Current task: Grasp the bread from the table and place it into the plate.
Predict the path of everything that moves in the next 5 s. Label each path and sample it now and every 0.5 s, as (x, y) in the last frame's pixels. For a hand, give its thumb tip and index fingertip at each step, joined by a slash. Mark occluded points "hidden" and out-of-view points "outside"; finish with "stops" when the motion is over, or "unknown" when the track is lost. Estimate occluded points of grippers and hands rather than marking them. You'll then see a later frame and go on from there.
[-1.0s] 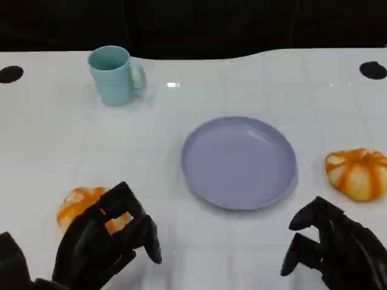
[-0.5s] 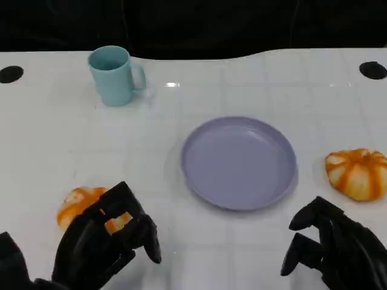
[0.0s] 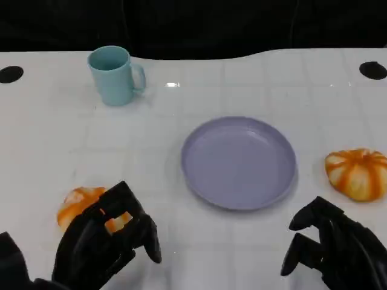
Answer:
orange-striped bread roll: (95, 214) (95, 214) (95, 214) (95, 214) (95, 214) (96, 214) (98, 211) (100, 204) (107, 187) (118, 171) (141, 148)
left robot hand: (158, 262)/(148, 224) (153, 233)/(159, 195) (146, 236)/(152, 167) (108, 249)/(125, 171) (101, 243)/(119, 176) (97, 237)/(116, 184) (96, 230)/(115, 190) (100, 223)/(113, 192) (108, 206)/(117, 177) (116, 187)/(126, 158) (143, 165)/(148, 134)

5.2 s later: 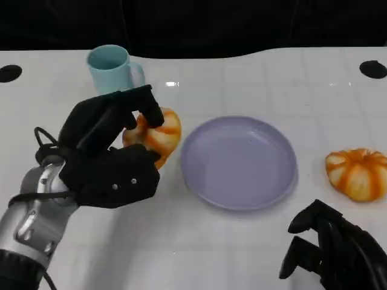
orange-striped bread roll: (152, 138) (187, 138) (221, 139) (227, 140) (219, 156) (217, 162) stops
left robot hand: (156, 156)/(158, 124) (189, 156)/(194, 125) (221, 156)/(230, 126) (225, 155)/(236, 128) (225, 161)/(247, 124) (224, 165)/(246, 106) (221, 171)/(237, 108) (213, 179)/(229, 118) (205, 187)/(222, 129) (187, 203)/(192, 165) (177, 239)/(160, 203)
right robot hand: (282, 277)/(290, 231) (282, 279)/(290, 233) (282, 280)/(290, 234) (282, 281)/(290, 234) (278, 282)/(286, 235) (281, 282)/(289, 236) (283, 285)/(291, 238) stops

